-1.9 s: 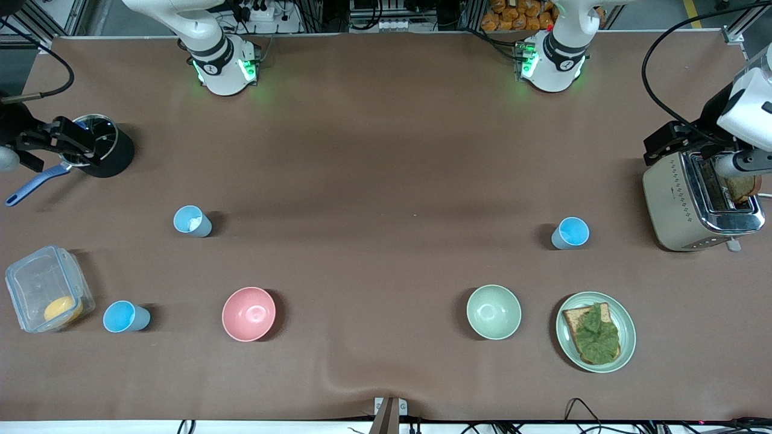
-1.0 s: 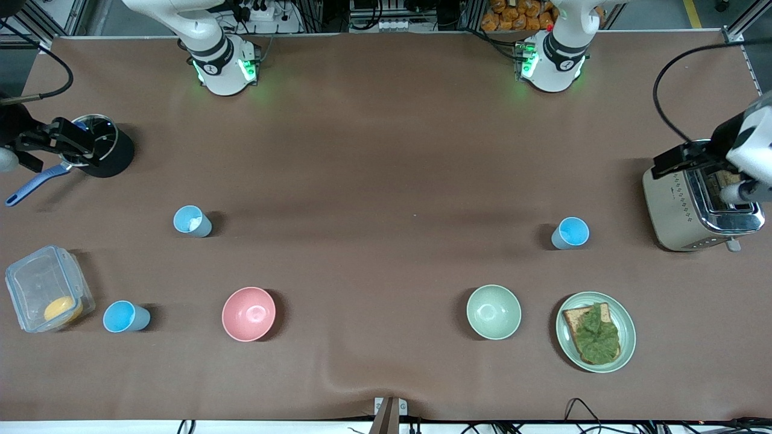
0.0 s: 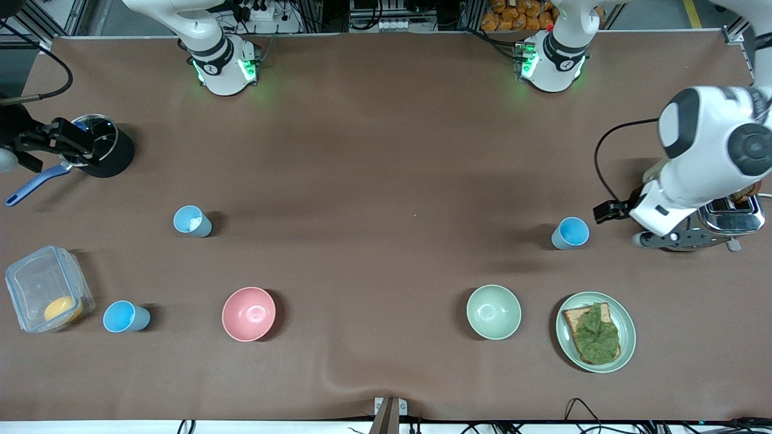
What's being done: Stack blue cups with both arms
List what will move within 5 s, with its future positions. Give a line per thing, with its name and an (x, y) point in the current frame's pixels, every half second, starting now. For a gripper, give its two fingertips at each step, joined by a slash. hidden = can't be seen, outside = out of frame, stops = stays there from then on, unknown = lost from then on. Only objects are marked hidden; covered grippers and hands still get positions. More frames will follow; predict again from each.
robot's left gripper: (599, 221)/(638, 218) (581, 226)/(616, 224) (574, 232)/(608, 230) (576, 232)/(609, 229) (574, 230)/(607, 227) (573, 229)/(606, 227) (571, 229)/(604, 227) (569, 229)/(601, 226) (572, 230)/(594, 228) (581, 231)/(583, 231) (584, 235)/(585, 234)
robot's right gripper: (44, 168)/(96, 163) (44, 168)/(96, 163) (44, 168)/(96, 163) (44, 168)/(96, 163) (44, 168)/(96, 163) (44, 168)/(96, 163) (44, 168)/(96, 163) (45, 168)/(97, 163) (97, 205)/(142, 200) (145, 238)/(183, 233) (175, 234)/(208, 230)

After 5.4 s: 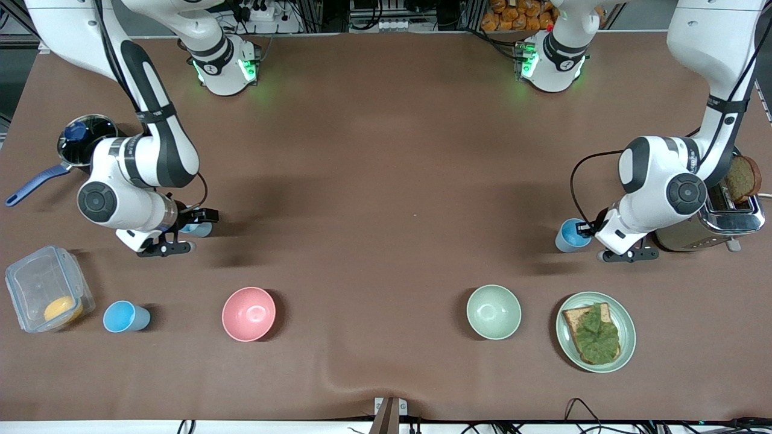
light blue cup: (194, 222) (196, 222) (197, 223) (199, 224) (226, 224) (265, 224) (300, 222) (335, 221) (338, 219) stops
blue cup: (573, 235) (573, 236) (574, 237) (575, 237) (579, 239) (582, 241) (582, 241) (581, 241) (539, 230) (494, 219) (431, 213)
robot's left gripper: (584, 235)/(586, 235) (584, 236)/(586, 236) (585, 237)/(586, 237) (585, 238)/(586, 238) (586, 240)/(588, 240) (604, 241)/(606, 241) (603, 242)/(604, 242) (596, 242)/(598, 242) (582, 235)/(583, 235) (520, 219)/(521, 218) (443, 206)/(444, 206)
robot's right gripper: (181, 222)/(213, 219) (184, 219)/(216, 215) (191, 219)/(215, 217) (203, 218)/(205, 218) (217, 218)/(219, 218) (288, 213)/(289, 212) (337, 211)/(338, 211) (346, 212)/(347, 212) (338, 215)/(358, 211) (329, 222)/(362, 215) (267, 231)/(302, 228)

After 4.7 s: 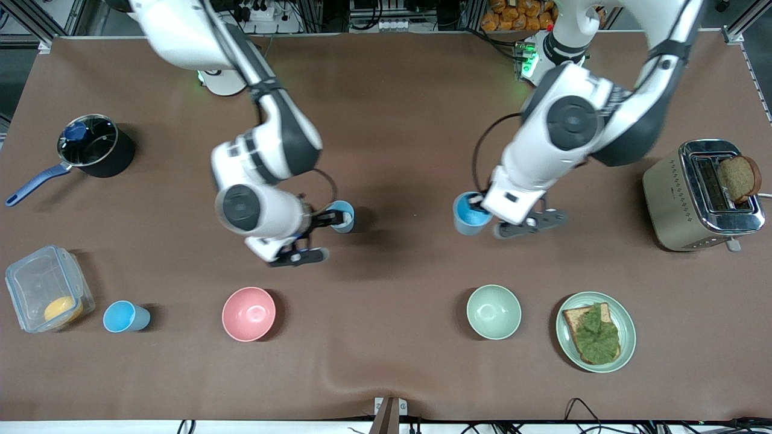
blue cup: (472, 213) (399, 213) (358, 210) (339, 207) stops
robot's left gripper: (486, 210)/(487, 210) (406, 209)/(407, 209) (361, 200)/(362, 199) (346, 196)/(348, 196) (347, 196)/(348, 196) (341, 200)/(351, 194) (340, 217)/(370, 199) (433, 225)/(471, 206) (546, 223)/(591, 211) (616, 213)/(665, 209) (622, 196)/(672, 194)
robot's right gripper: (304, 225)/(338, 220) (230, 233)/(265, 232) (160, 233)/(199, 233) (76, 199)/(117, 204) (46, 155)/(91, 160) (41, 160)/(88, 165) stops

